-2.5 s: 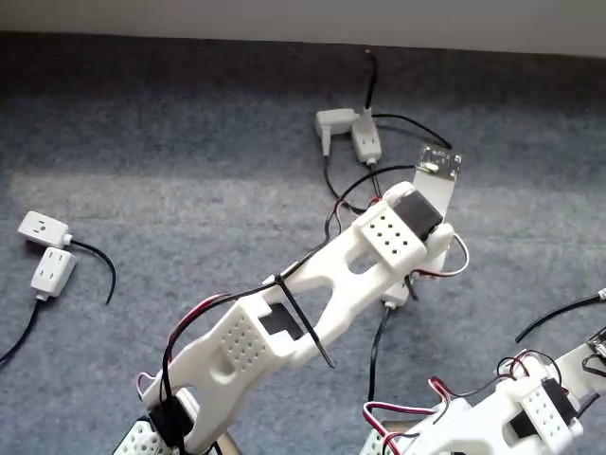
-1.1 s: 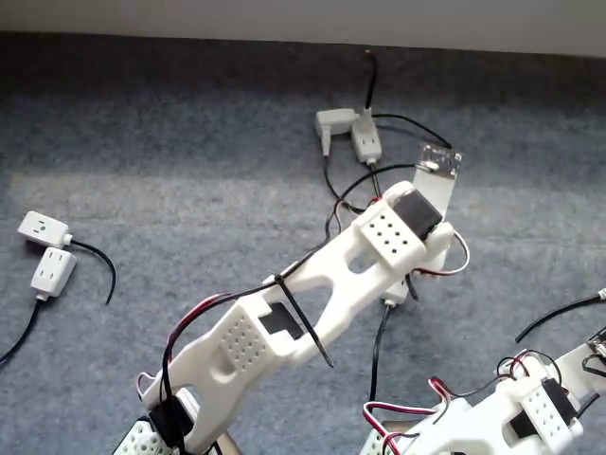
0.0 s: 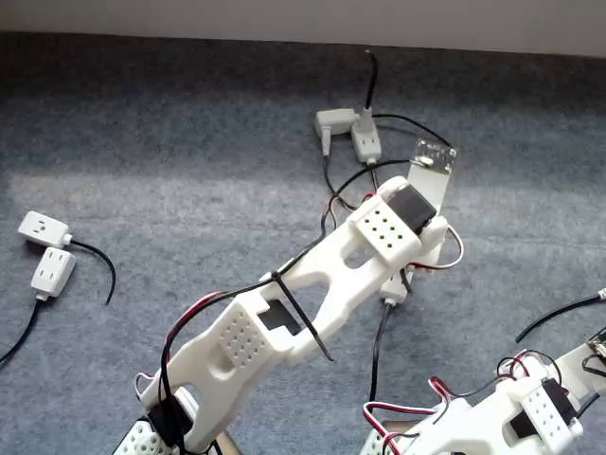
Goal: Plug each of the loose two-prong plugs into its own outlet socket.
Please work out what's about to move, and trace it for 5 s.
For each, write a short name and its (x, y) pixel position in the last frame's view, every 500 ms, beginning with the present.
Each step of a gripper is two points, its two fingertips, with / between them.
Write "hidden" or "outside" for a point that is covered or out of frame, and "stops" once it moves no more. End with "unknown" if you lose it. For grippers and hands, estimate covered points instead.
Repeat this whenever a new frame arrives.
white two-prong plug with black cord: hidden hidden hidden hidden hidden hidden (355, 207) (366, 221) (378, 229) stops
left gripper: (389, 267)/(408, 272) (387, 267)/(406, 272) (384, 266)/(403, 273) (379, 249)/(398, 256) (381, 225)/(400, 232) (371, 209)/(391, 215) (350, 203)/(371, 210) (358, 216)/(378, 225) (371, 221)/(388, 235) stops
right gripper: (530, 382)/(536, 391) (530, 382)/(536, 391) (530, 382)/(536, 391) (530, 382)/(536, 391) (523, 362)/(529, 370) (515, 307)/(522, 315) (496, 275)/(504, 282) (478, 233)/(487, 238) (462, 201)/(472, 204) (444, 199)/(454, 200) (432, 211)/(442, 211)

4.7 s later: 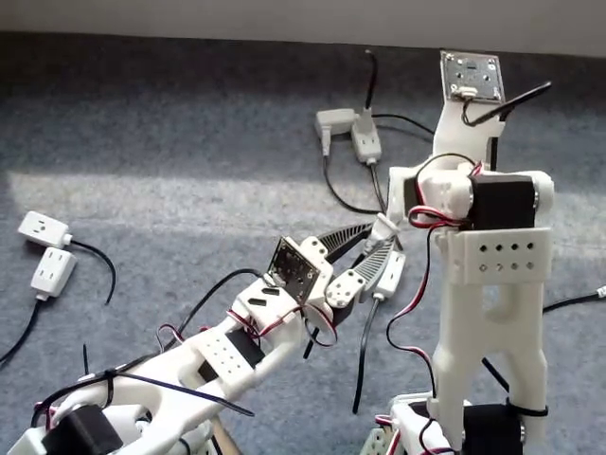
white two-prong plug with black cord: (381, 231) (376, 233) (372, 235) (368, 236) (380, 236) (378, 236) hidden hidden hidden hidden hidden
left gripper: (374, 224)/(391, 238) (370, 225)/(387, 239) (367, 227)/(384, 241) (364, 228)/(381, 242) (373, 229)/(390, 243) (370, 230)/(388, 242) (376, 253)/(395, 261) (379, 258)/(398, 264) stops
right gripper: (435, 205)/(445, 205) (430, 215)/(441, 215) (426, 226)/(436, 226) (422, 234)/(433, 234) (497, 229)/(507, 233) (486, 318)/(494, 323) (478, 322)/(486, 327) (486, 331)/(494, 337) (494, 336)/(503, 343) stops

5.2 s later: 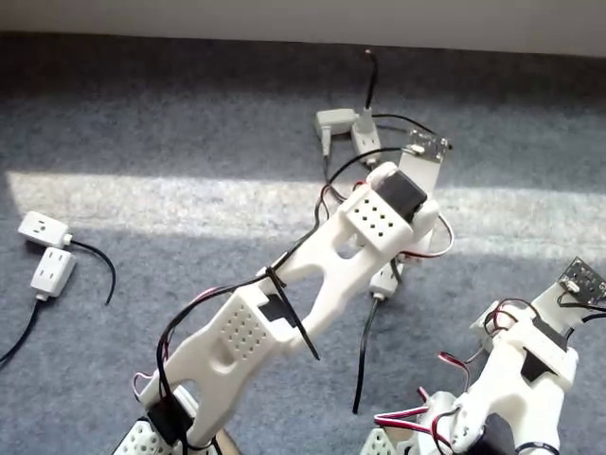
white outlet socket with black cord: (386, 274) (387, 275) (386, 273) (382, 275) (378, 277) (360, 285) (339, 295) (329, 298) (327, 295) stops
left gripper: (380, 261)/(399, 266) (380, 266)/(399, 272) (378, 265)/(397, 272) (376, 265)/(394, 273) (373, 266)/(391, 276) (356, 272)/(373, 284) (335, 280)/(352, 292) (326, 283)/(342, 295) (326, 280)/(341, 293) (327, 277)/(342, 290) (323, 280)/(337, 293)

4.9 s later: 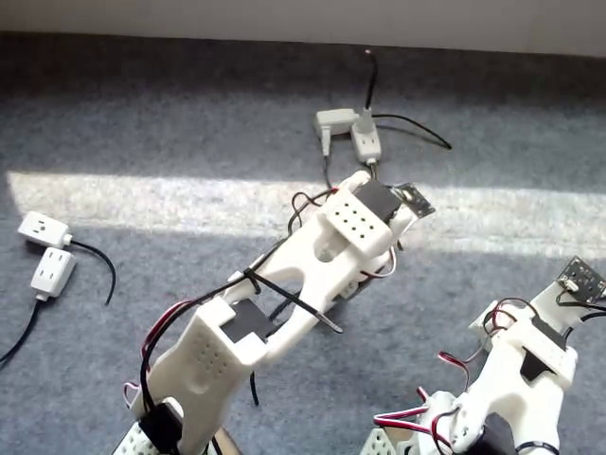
white outlet socket with black cord: (324, 292) (323, 294) (323, 294) (322, 295) (321, 294) (320, 294) (318, 293) (317, 286) (317, 279) stops
left gripper: (323, 280)/(337, 293) (322, 280)/(336, 293) (322, 280)/(336, 293) (320, 280)/(335, 293) (317, 279)/(332, 292) (314, 279)/(331, 292) (310, 272)/(329, 287) (304, 240)/(328, 256) (298, 207)/(327, 225) (201, 170)/(240, 172) (134, 226)/(164, 221)
right gripper: (495, 337)/(504, 343) (490, 333)/(498, 340) (433, 311)/(443, 313) (406, 295)/(416, 297) (422, 292)/(432, 295) (438, 290)/(447, 294) (447, 288)/(455, 294) (447, 288)/(455, 294) (447, 288)/(455, 294) (444, 276)/(453, 279) (406, 276)/(418, 274)

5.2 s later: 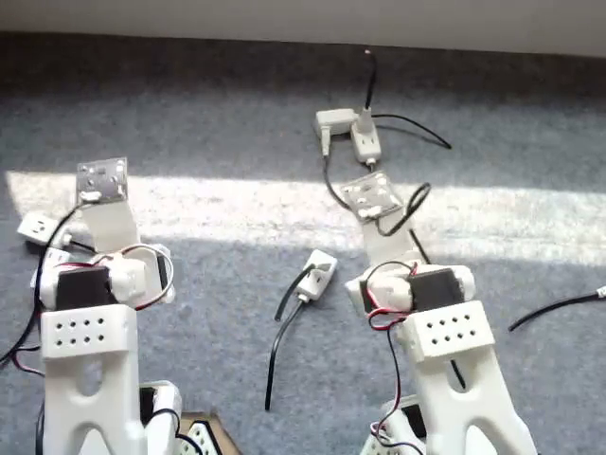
left gripper: (133, 274)/(151, 271) (145, 291)/(164, 287) stops
right gripper: (383, 282)/(396, 278) (329, 289)/(349, 273) (312, 284)/(334, 263) (303, 279)/(322, 256) (298, 279)/(319, 252) (293, 279)/(318, 249) (288, 280)/(316, 245) (277, 275)/(307, 234) (272, 275)/(300, 235) (279, 280)/(300, 253) (285, 282)/(300, 263)

